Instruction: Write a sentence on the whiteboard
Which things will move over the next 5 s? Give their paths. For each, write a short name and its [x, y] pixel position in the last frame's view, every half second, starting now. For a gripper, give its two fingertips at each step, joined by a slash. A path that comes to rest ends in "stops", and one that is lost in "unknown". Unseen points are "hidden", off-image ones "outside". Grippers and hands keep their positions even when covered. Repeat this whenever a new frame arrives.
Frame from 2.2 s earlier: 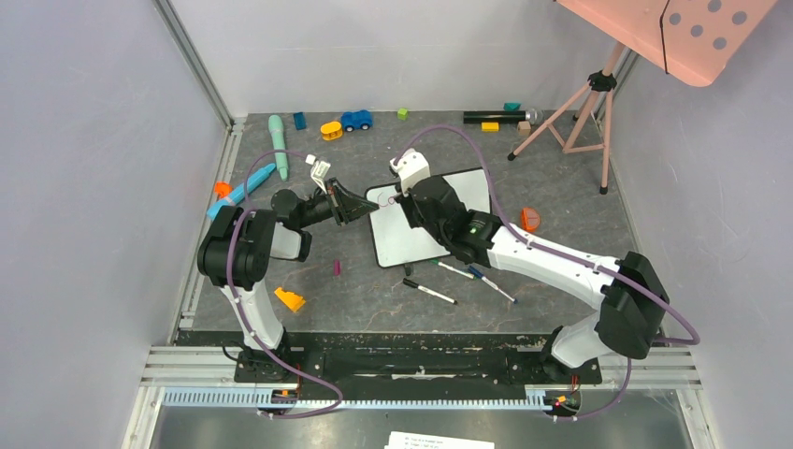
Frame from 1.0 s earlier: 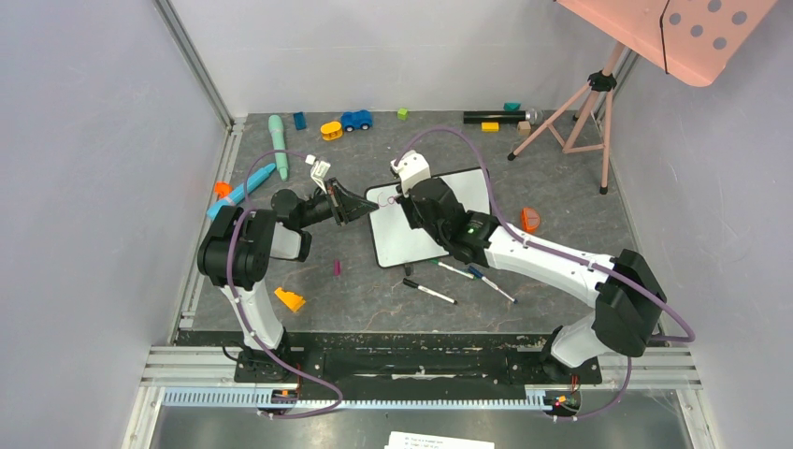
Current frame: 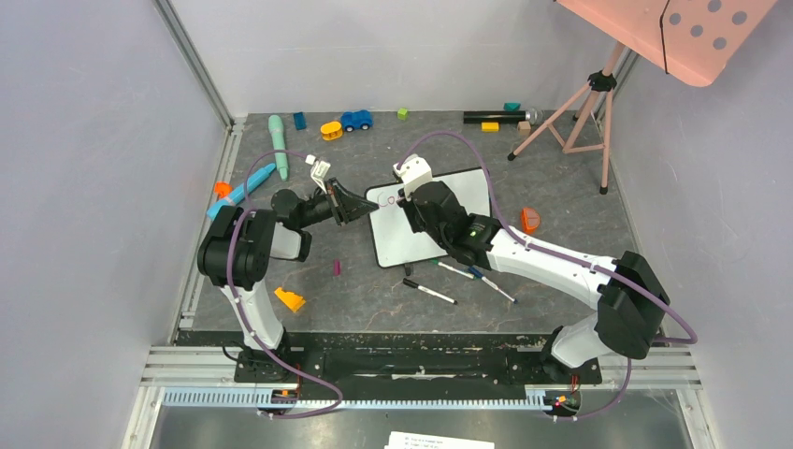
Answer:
magenta marker: [405, 205] [405, 205] [406, 203] [406, 201] [409, 199] [409, 198] [411, 198] [413, 201] [418, 199] stops
robot's right gripper: [410, 203]/[411, 202] [410, 202]/[412, 201] [412, 202]/[413, 201] [413, 200]/[414, 199] [414, 196]/[415, 196] [414, 196]/[416, 195] [414, 196]/[416, 195] [416, 200]/[417, 199] stops

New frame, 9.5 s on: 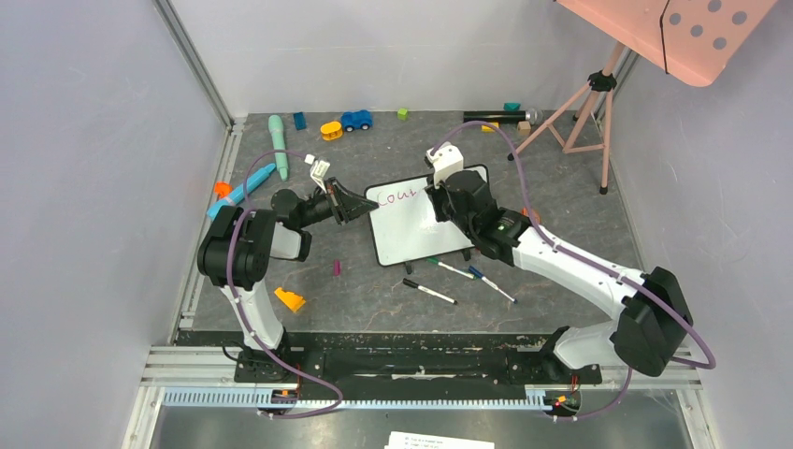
magenta marker: [434, 193] [432, 192] [430, 191] [431, 195] [432, 196] [432, 196] [433, 196] [436, 197] [449, 196] [458, 198] [464, 196]
robot's right gripper: [433, 192]/[435, 191] [433, 192]/[435, 191] [432, 191]/[433, 190] [429, 194]/[431, 194] [432, 196]/[434, 195] [433, 192]/[435, 191] [433, 192]/[435, 191] [436, 197]/[438, 196] [444, 190]/[446, 189] [455, 190]/[457, 189] [459, 182]/[461, 181]

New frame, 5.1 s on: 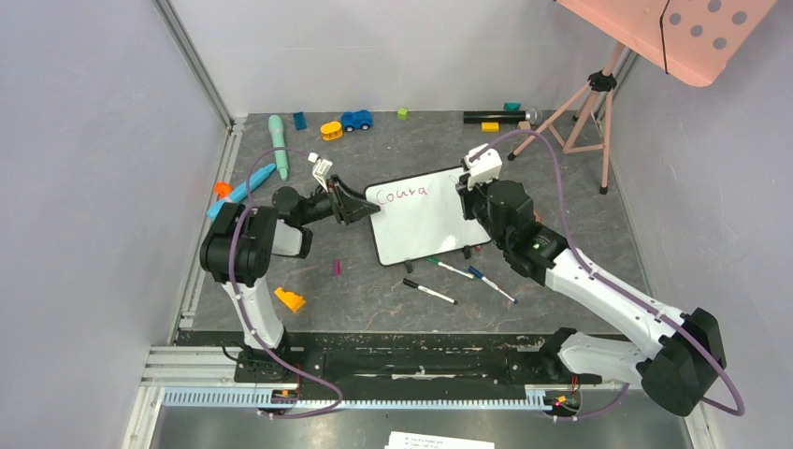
magenta marker: [465, 196] [467, 198] [468, 198] [467, 199] [458, 201] [450, 196] [445, 193] stops
robot's right gripper: [460, 183]/[462, 182] [463, 184]/[465, 183] [464, 187]/[466, 186] [463, 188]/[465, 187] [453, 195]/[455, 194] [441, 190]/[442, 189] stops

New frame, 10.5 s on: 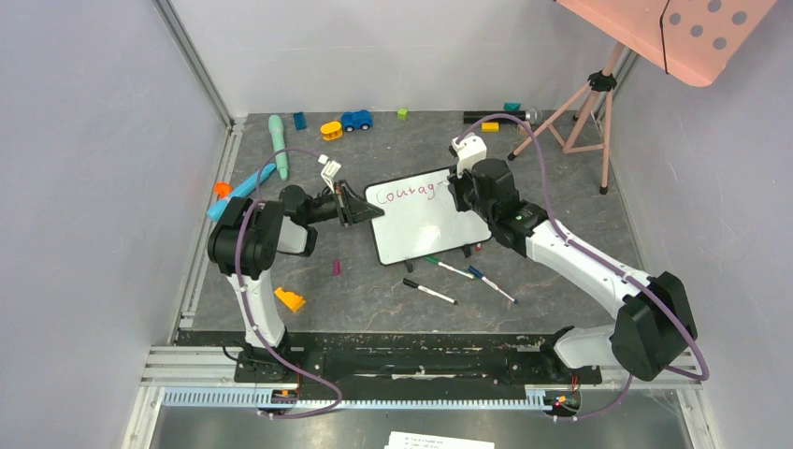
magenta marker: [454, 187] [454, 185] [452, 182] [452, 188] [453, 192] [459, 192] [471, 203] [479, 208] [447, 217] [418, 224] [409, 224]
robot's right gripper: [453, 184]/[455, 184] [453, 182]/[455, 182] [451, 181]/[453, 181] [448, 183]/[449, 182] [451, 191]/[453, 190] [456, 190]/[458, 189] [467, 196]/[469, 195] [475, 204]/[477, 203] [444, 215]/[446, 214] [413, 221]/[414, 220] [405, 221]/[407, 220]

